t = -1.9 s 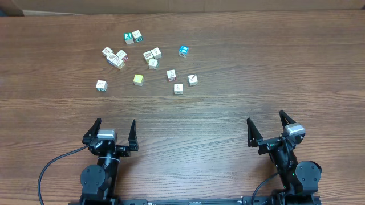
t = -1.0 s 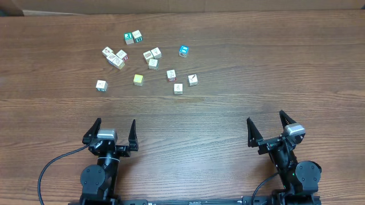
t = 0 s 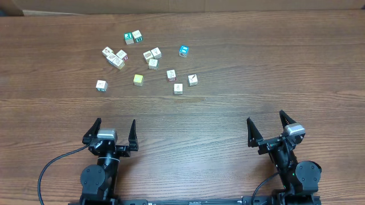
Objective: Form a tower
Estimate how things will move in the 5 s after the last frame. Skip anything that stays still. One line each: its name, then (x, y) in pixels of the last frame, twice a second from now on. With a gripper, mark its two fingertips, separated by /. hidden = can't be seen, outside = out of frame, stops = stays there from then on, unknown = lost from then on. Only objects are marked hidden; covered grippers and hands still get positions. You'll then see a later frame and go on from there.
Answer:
robot's right gripper: (251, 119)/(280, 111) (251, 119)/(280, 111) (251, 119)/(280, 111) (251, 119)/(280, 111) (251, 119)/(280, 111) (251, 119)/(280, 111) (250, 119)/(278, 112) (248, 125)/(276, 113) (250, 118)/(278, 101) (253, 83)/(281, 70) (252, 36)/(280, 23)

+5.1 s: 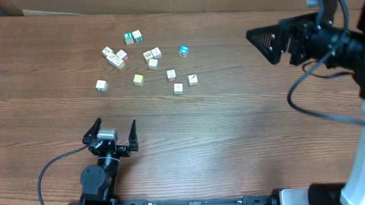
robot's right gripper: (249, 33)/(276, 22) (251, 19)/(264, 14) (203, 13)/(219, 8) (164, 33)/(184, 26) (164, 39)/(183, 33) (179, 49)/(196, 49) (181, 53)/(190, 53) (180, 51)/(190, 52) (181, 50)/(190, 50) (184, 48)/(190, 48) (186, 44)/(191, 44)

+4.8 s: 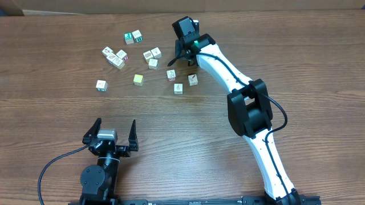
robot's right gripper: (185, 49)/(190, 49) (193, 28)/(199, 28) (193, 62)/(198, 61) (180, 97)/(185, 96) (178, 106)/(183, 105) (175, 108)/(180, 107) (176, 108)/(181, 108) (176, 108)/(182, 108) (174, 110)/(186, 109) (176, 114)/(189, 114) (164, 113)/(190, 115)

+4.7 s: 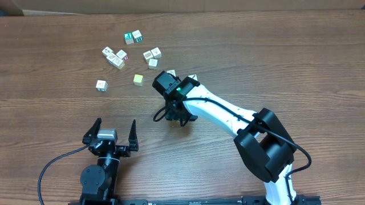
robot's right gripper: (174, 116)/(187, 116) (167, 114)/(189, 116) (172, 116)/(185, 120) (175, 116)/(184, 118) (172, 117)/(190, 116) (176, 114)/(184, 114) (168, 115)/(192, 112) (175, 114)/(186, 113) (176, 111)/(181, 110) (174, 99)/(180, 99) (174, 98)/(179, 98)

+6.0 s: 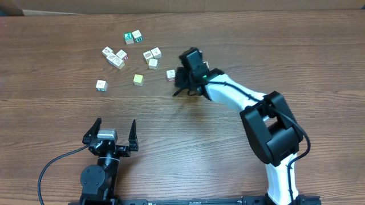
robot's right gripper: (178, 77)/(183, 77) (176, 86)/(181, 86) (179, 101)/(185, 100) (180, 110)/(185, 109) (178, 110)/(186, 109) (178, 110)/(187, 109) (179, 109)/(185, 109) (177, 109)/(186, 109) (178, 108)/(184, 108) (177, 108)/(184, 108) (175, 107)/(186, 108)

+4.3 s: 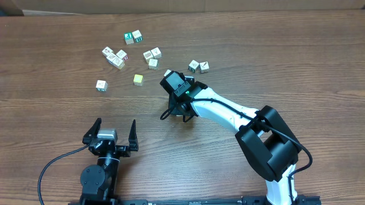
robot's right gripper: (177, 108)/(185, 108) (176, 108)/(185, 108) (173, 104)/(186, 105) (171, 94)/(185, 95) (167, 93)/(189, 94) (152, 66)/(177, 58) (137, 38)/(163, 28) (155, 40)/(175, 34) (155, 48)/(174, 43) (147, 54)/(165, 48) (149, 50)/(167, 44)

